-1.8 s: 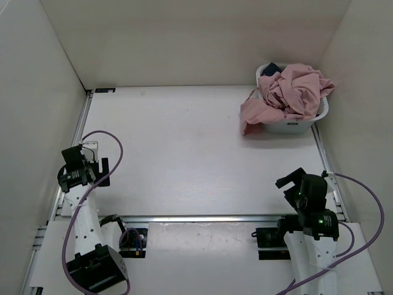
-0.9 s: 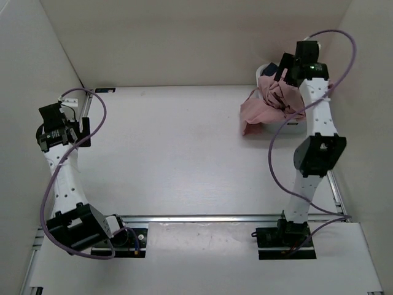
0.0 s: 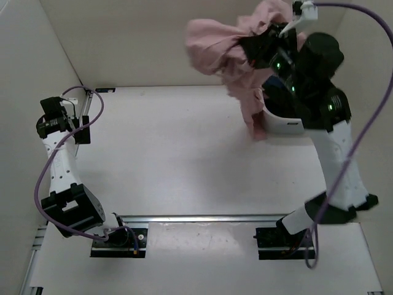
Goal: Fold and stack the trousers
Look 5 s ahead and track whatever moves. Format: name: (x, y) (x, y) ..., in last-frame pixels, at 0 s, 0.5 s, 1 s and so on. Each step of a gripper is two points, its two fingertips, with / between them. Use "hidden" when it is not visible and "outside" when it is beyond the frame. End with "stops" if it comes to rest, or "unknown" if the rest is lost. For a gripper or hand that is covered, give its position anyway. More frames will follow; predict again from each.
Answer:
pink trousers: (242, 59) (198, 139) (193, 154) (193, 155) (189, 142) (202, 156) (220, 176) (224, 179) (213, 168) (187, 147) (171, 137)
robot's left gripper: (61, 141)/(84, 141) (53, 120)/(78, 119) (77, 149)/(99, 152) (91, 160)/(111, 164) (90, 160)/(110, 163) (84, 143)/(104, 147) (125, 142)/(141, 153) (171, 172)/(178, 189) (181, 189)/(181, 189) (116, 123)/(129, 131) (123, 145)/(136, 157)
robot's right gripper: (243, 38)/(243, 38) (204, 104)/(206, 105) (215, 139)/(232, 142) (177, 168)/(195, 162) (169, 145)/(169, 145) (224, 83)/(224, 83) (230, 112)/(244, 119) (230, 141)/(248, 146) (245, 162)/(262, 168) (217, 175)/(222, 176) (230, 138)/(247, 144)

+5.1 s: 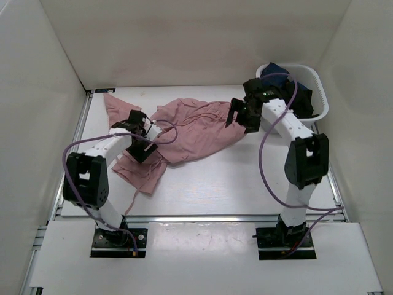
pink trousers: (171, 137) (172, 145) (173, 152) (176, 156) (180, 159) (186, 160) (197, 152) (193, 157) stops
robot's left gripper: (128, 150)/(140, 161) (147, 166)/(147, 166) (146, 181)/(151, 190) (102, 172)/(118, 181) (108, 161)/(123, 162) (111, 164)/(111, 164) (68, 129)/(68, 129) (106, 126)/(118, 133) (112, 155)/(126, 168) (128, 185)/(138, 199) (105, 180)/(108, 182)
robot's right gripper: (226, 127)/(244, 132) (212, 108)/(227, 117) (215, 119)/(215, 119) (247, 136)/(247, 136) (256, 155)/(256, 155) (275, 144)/(275, 144) (291, 126)/(291, 126) (271, 110)/(277, 114) (283, 138)/(298, 149) (273, 152)/(285, 162) (281, 168)/(281, 168)

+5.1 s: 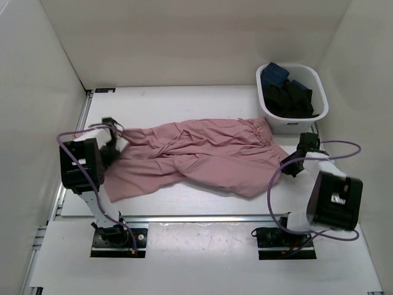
pink trousers: (190, 157) (188, 156) (187, 155) (188, 157) (191, 158) (192, 166) (191, 172) (189, 175) stops
robot's left gripper: (98, 170)/(102, 173) (84, 161)/(95, 171) (104, 184)/(112, 200) (88, 193)/(88, 193) (57, 189)/(57, 189) (50, 196)/(52, 197) (59, 207)/(61, 209) (65, 187)/(72, 189) (71, 172)/(83, 175) (105, 152)/(114, 159) (107, 155)/(107, 155)
robot's right gripper: (281, 170)/(281, 170) (283, 159)/(283, 159) (283, 164)/(283, 164) (294, 152)/(294, 152) (295, 161)/(295, 161) (296, 175)/(296, 175) (283, 189)/(292, 205) (286, 194)/(292, 206) (289, 197)/(296, 215) (308, 146)/(319, 164) (285, 145)/(298, 159)

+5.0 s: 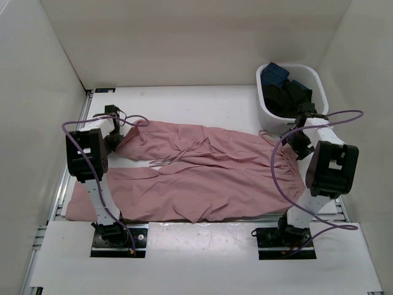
pink trousers: (190, 176) (189, 176) (189, 173) (186, 189) (185, 193) (185, 194) (186, 193) (190, 188) (194, 179) stops
robot's left gripper: (106, 155)/(106, 155) (103, 149)/(103, 149) (74, 133)/(74, 133) (56, 198)/(56, 198) (57, 211)/(57, 211) (39, 196)/(56, 205) (86, 195)/(97, 201) (86, 179)/(97, 183) (88, 176)/(100, 180) (92, 184)/(104, 187) (90, 185)/(103, 188)
robot's right gripper: (285, 146)/(298, 159) (294, 153)/(294, 153) (301, 140)/(301, 141) (295, 193)/(296, 194) (301, 203)/(301, 204) (312, 176)/(323, 197) (275, 197)/(278, 200) (284, 174)/(286, 176) (281, 144)/(297, 158) (276, 179)/(290, 196) (281, 184)/(283, 187)

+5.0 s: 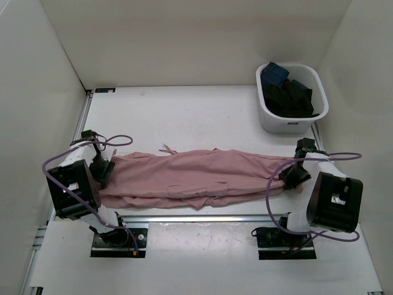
pink trousers: (194, 179) (189, 179) (176, 181) (172, 183) (173, 184) (173, 184) (173, 184) (181, 182) (210, 165) (213, 157) (200, 157)
robot's left gripper: (90, 185)/(103, 188) (105, 175)/(118, 180) (115, 185)/(127, 190) (115, 187)/(127, 192) (114, 182)/(126, 187) (112, 177)/(124, 183) (101, 173)/(116, 178) (91, 178)/(107, 182) (128, 162)/(140, 170) (152, 169)/(156, 172) (157, 170)/(157, 170)
robot's right gripper: (281, 184)/(284, 189) (301, 155)/(301, 155) (218, 165)/(218, 165) (182, 178)/(196, 170) (201, 159)/(202, 159) (202, 173)/(217, 168) (227, 177)/(245, 183) (235, 183)/(235, 183) (268, 145)/(268, 146) (195, 140)/(195, 140) (187, 139)/(188, 139)

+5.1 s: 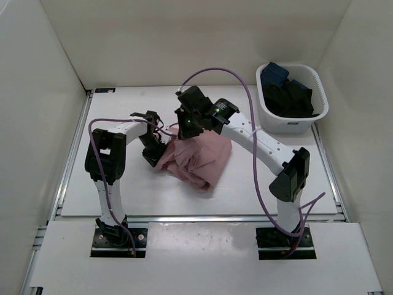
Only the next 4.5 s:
pink trousers: (196, 157) (184, 161) (179, 163) (175, 162) (171, 161) (180, 150) (186, 143) stops
robot's left gripper: (158, 169)/(158, 169) (137, 160)/(146, 165) (107, 120)/(119, 125) (151, 133)/(158, 140) (138, 163)/(145, 169) (142, 150)/(154, 160) (143, 153)/(156, 161) (75, 145)/(98, 145) (65, 156)/(89, 154) unknown
robot's right gripper: (179, 137)/(179, 137) (162, 144)/(164, 144) (150, 141)/(168, 139) (208, 153)/(224, 164) (201, 159)/(209, 166) (209, 126)/(213, 128) (219, 141)/(233, 149) (249, 144)/(270, 150) (261, 150)/(283, 157) unknown

